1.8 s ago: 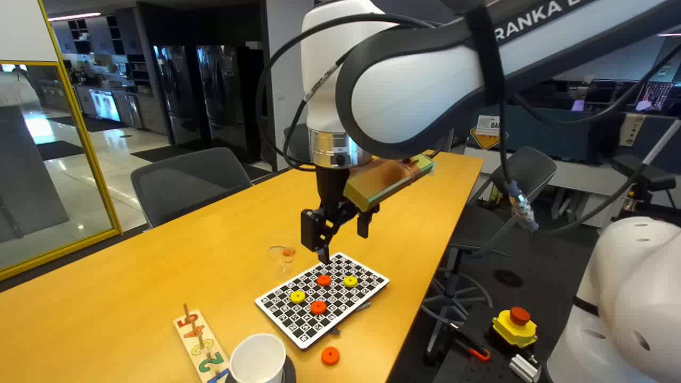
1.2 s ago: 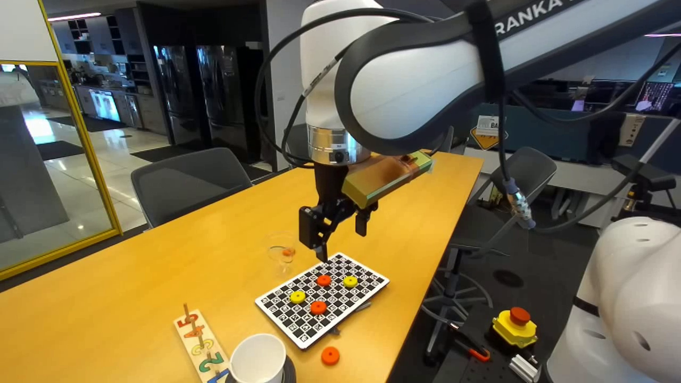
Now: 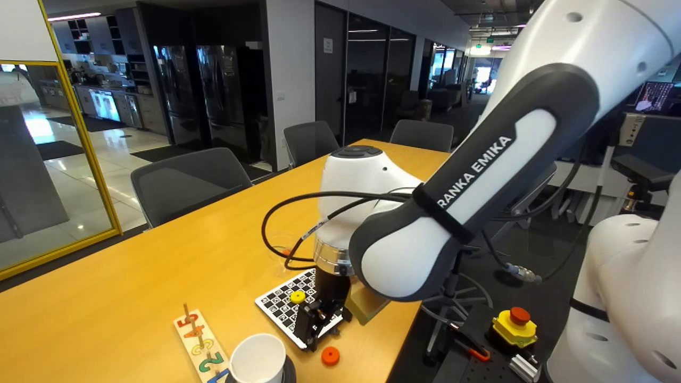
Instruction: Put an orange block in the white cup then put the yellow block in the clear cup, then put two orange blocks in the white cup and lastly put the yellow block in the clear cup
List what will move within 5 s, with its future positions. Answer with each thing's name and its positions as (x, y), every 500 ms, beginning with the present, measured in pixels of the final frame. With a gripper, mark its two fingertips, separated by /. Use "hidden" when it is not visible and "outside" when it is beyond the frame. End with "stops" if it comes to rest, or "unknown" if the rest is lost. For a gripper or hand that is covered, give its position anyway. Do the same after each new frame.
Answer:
orange round block: (331, 356) (331, 356) (331, 356) (331, 356) (331, 356) (331, 355) (329, 353) (319, 347) (310, 341) (293, 332) (273, 332)
gripper: (344, 318)/(312, 346) (351, 330)/(318, 353) (348, 336)/(315, 358) (346, 338)/(312, 358) (346, 341)/(313, 361) (345, 343)/(315, 361) (338, 348)/(322, 357) (335, 345)/(319, 357) (321, 333)/(304, 348) (298, 320)/(281, 336) (277, 319)/(259, 335)

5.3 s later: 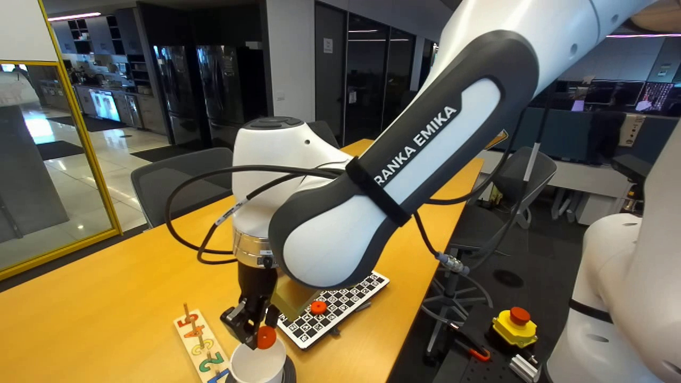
gripper: (269, 326)/(252, 343) (264, 336)/(246, 354) (271, 323)/(235, 358) (286, 292)/(253, 319) (301, 264)/(271, 282) (298, 274)/(269, 290) (300, 284)/(270, 299) (307, 287)/(277, 301) (315, 289)/(285, 303) (316, 289)/(286, 303) (312, 292)/(288, 303)

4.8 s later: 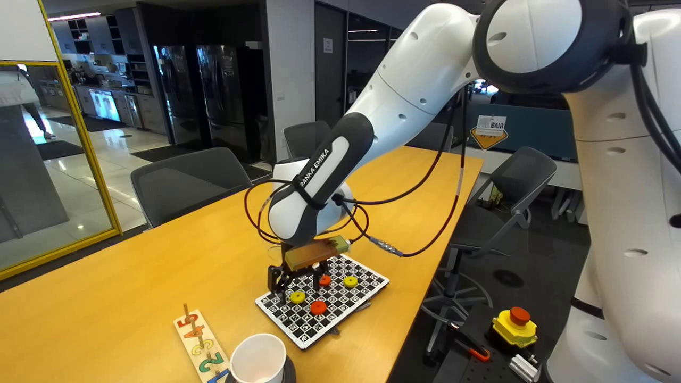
yellow round block: (298, 297) (298, 296) (291, 288) (283, 251) (282, 234) (282, 232) (281, 232) (281, 257) (281, 270) stops
gripper: (315, 289)/(285, 302) (305, 294)/(291, 300) (300, 288)/(286, 294) (290, 248)/(276, 254) (289, 229)/(276, 233) (289, 227)/(276, 231) (288, 230)/(275, 234) (292, 225)/(268, 233) (295, 216)/(268, 223) (296, 214)/(268, 218) (292, 229)/(263, 230)

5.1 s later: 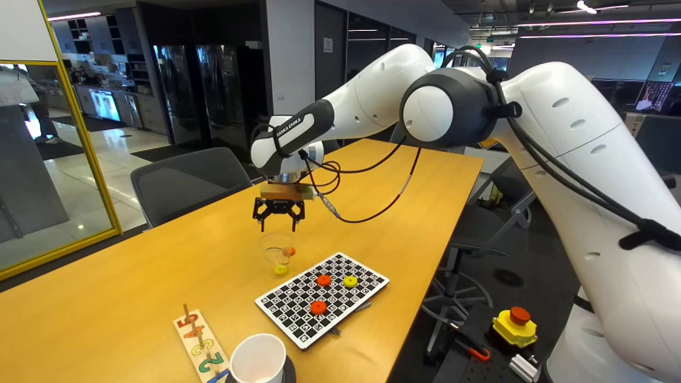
orange round block: (288, 251) (288, 251) (288, 251) (288, 251) (289, 251) (290, 246) (284, 225) (274, 220) (270, 248) (270, 305) (268, 338)
gripper: (293, 230)/(265, 231) (300, 238)/(272, 239) (301, 246)/(273, 248) (304, 249)/(277, 251) (300, 252)/(283, 253) (297, 251)/(285, 252) (293, 222)/(280, 223) (282, 209)/(268, 211) (278, 238)/(261, 245) (279, 299)/(262, 312) (275, 332)/(260, 349)

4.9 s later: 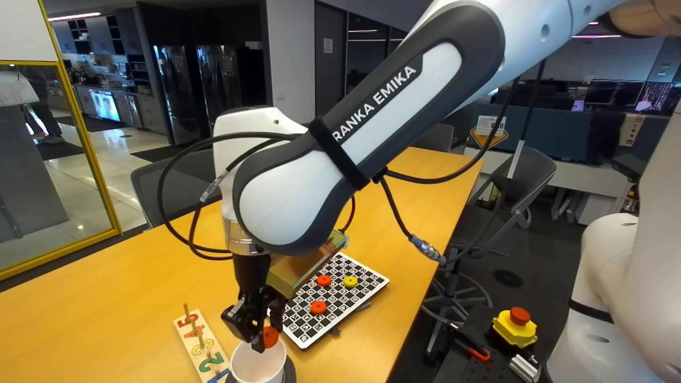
orange round block: (268, 337) (264, 344) (263, 369) (263, 380) stops
gripper: (276, 329)/(260, 346) (272, 337)/(257, 355) (277, 325)/(247, 359) (297, 294)/(264, 322) (325, 278)/(294, 297) (331, 288)/(301, 305) (332, 299)/(302, 315) (330, 296)/(299, 311) (330, 296)/(300, 310) (328, 300)/(303, 311) (323, 303)/(309, 309)

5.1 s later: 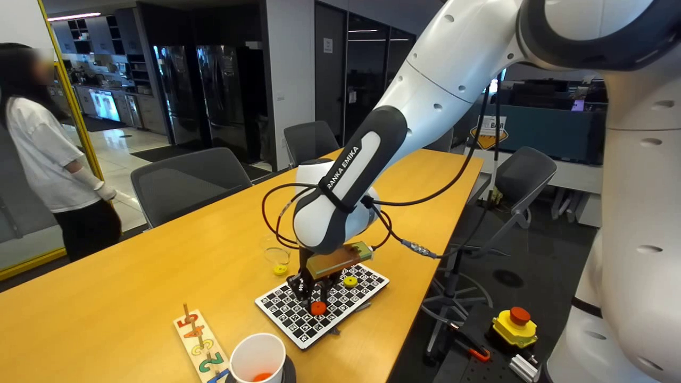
orange round block: (318, 307) (305, 307) (281, 317) (263, 341) (258, 358) (258, 378) stops
gripper: (323, 303)/(309, 309) (311, 298)/(297, 305) (285, 308)/(269, 320) (264, 332)/(246, 349) (264, 331)/(241, 354) (276, 312)/(237, 347) (306, 282)/(273, 305) (341, 262)/(314, 279) (359, 262)/(337, 278) (361, 275)/(340, 290) (359, 275)/(339, 290)

